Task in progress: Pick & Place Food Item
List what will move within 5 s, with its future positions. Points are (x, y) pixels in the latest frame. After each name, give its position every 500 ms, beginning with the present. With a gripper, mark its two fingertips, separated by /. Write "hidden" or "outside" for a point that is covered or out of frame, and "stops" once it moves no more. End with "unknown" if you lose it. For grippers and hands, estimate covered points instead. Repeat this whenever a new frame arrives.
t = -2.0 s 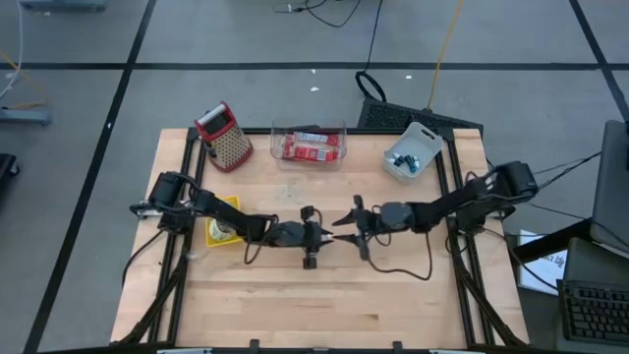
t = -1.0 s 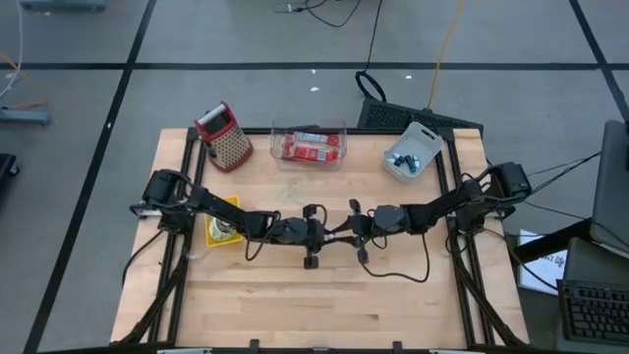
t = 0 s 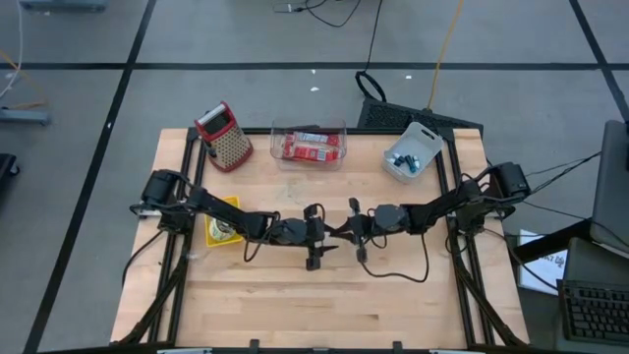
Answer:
small black and white item: hidden (393, 265) (395, 270) (392, 269) (391, 269) (387, 266) (375, 253) hidden hidden hidden hidden
robot's left gripper: (337, 232)/(338, 246) (336, 232)/(337, 251) (335, 230)/(337, 247) (335, 227)/(338, 243) (335, 227)/(338, 243) (335, 222)/(336, 239) (299, 202)/(298, 221) (288, 198)/(286, 217) (278, 189)/(277, 208) (272, 186)/(271, 205) (271, 186)/(270, 205)
robot's right gripper: (328, 233)/(328, 232) (337, 239)/(337, 239) (385, 265)/(385, 263) (394, 274)/(392, 259) (391, 276)/(389, 266) (388, 273)/(387, 269) (374, 245)/(374, 241) (374, 183)/(375, 180) (392, 151)/(395, 149) (409, 143)/(413, 142) (407, 145)/(416, 143)

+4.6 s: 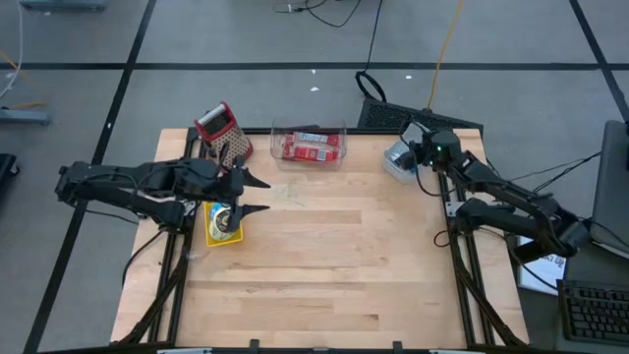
robot's left gripper: (272, 186)/(271, 205) (268, 187)/(268, 205) (251, 188)/(250, 206) (242, 183)/(243, 199) (245, 184)/(247, 199) (242, 188)/(242, 204) stops
robot's right gripper: (409, 143)/(414, 142) (406, 142)/(415, 140) (390, 158)/(396, 155) (388, 170)/(390, 162) (395, 192)/(395, 182) (403, 209)/(401, 197) (409, 232)/(404, 220) (415, 225)/(411, 212) (403, 232)/(400, 220) stops

